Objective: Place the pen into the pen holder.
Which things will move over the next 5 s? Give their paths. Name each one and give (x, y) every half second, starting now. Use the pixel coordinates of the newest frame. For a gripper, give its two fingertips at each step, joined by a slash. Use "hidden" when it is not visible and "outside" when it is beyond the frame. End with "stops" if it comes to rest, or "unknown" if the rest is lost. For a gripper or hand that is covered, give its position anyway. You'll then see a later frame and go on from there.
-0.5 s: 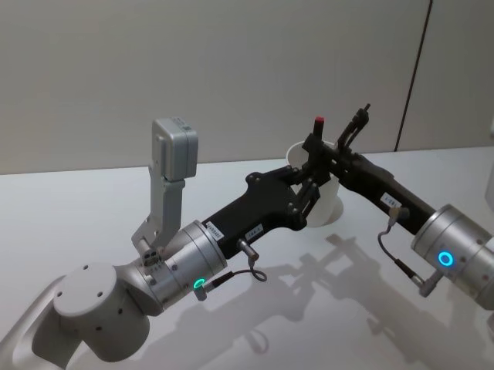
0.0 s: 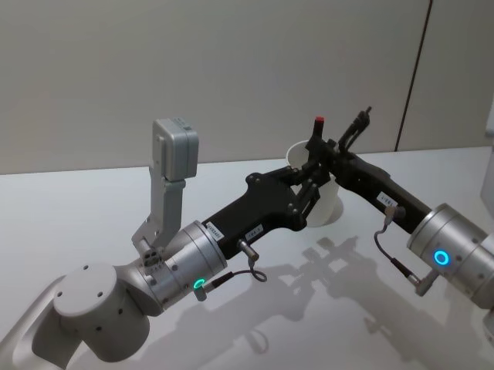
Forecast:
black ballpoint pen: (335, 155) (332, 170) (330, 185) (327, 200) (346, 181) (365, 161) (379, 142) (374, 130) (369, 117) (364, 106) (356, 105)
robot's right gripper: (313, 140)/(327, 143) (318, 142)/(324, 144) (319, 143)/(324, 144) (321, 140)/(326, 141) (354, 113)/(358, 115) (384, 100)/(388, 103) (389, 86)/(392, 90) (382, 74)/(385, 78) (375, 61)/(378, 64) (374, 53)/(377, 57) (363, 53)/(367, 56)

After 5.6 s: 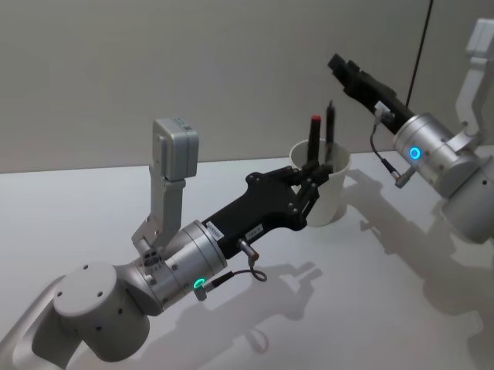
black ballpoint pen: (329, 153) (318, 170) stops
robot's left gripper: (319, 169)/(325, 173) (319, 169)/(325, 173) (319, 169)/(325, 173) (319, 169)/(325, 173) (319, 169)/(325, 173) (319, 169)/(326, 173) (314, 162)/(338, 177) (297, 156)/(341, 184) (263, 150)/(310, 176) (224, 137)/(272, 163) (205, 130)/(255, 155)
robot's right gripper: (334, 59)/(347, 64) (315, 63)/(344, 69) (309, 65)/(345, 71) (327, 51)/(363, 58) (356, 37)/(393, 47) (367, 33)/(403, 44) (369, 31)/(406, 43) (370, 40)/(408, 50) (372, 89)/(416, 89) (376, 134)/(425, 125) (380, 168)/(432, 152)

